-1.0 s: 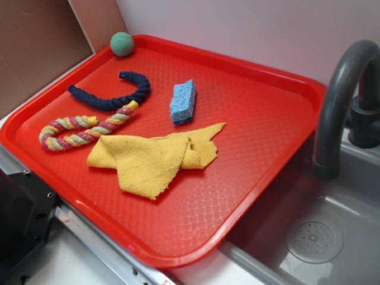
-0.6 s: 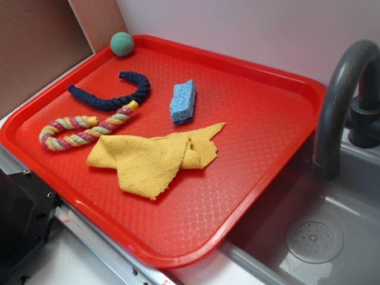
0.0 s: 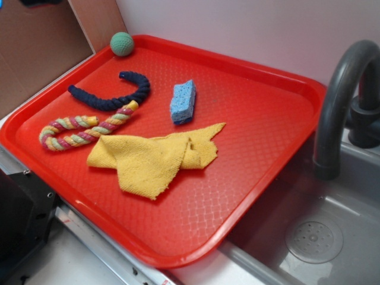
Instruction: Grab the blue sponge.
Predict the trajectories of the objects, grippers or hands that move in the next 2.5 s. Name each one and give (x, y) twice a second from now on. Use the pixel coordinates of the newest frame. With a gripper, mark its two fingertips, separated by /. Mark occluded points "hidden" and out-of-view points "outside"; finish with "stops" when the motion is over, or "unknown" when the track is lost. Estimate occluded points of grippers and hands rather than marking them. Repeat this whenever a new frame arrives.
blue sponge: (183, 102) (183, 102) (183, 102) (183, 102) (177, 99) (164, 92)
robot's right gripper: (11, 13)/(60, 5) (100, 30)/(148, 19) (149, 81)/(193, 77) (164, 105)/(206, 105) (172, 112)/(208, 113) (157, 105)/(185, 108)

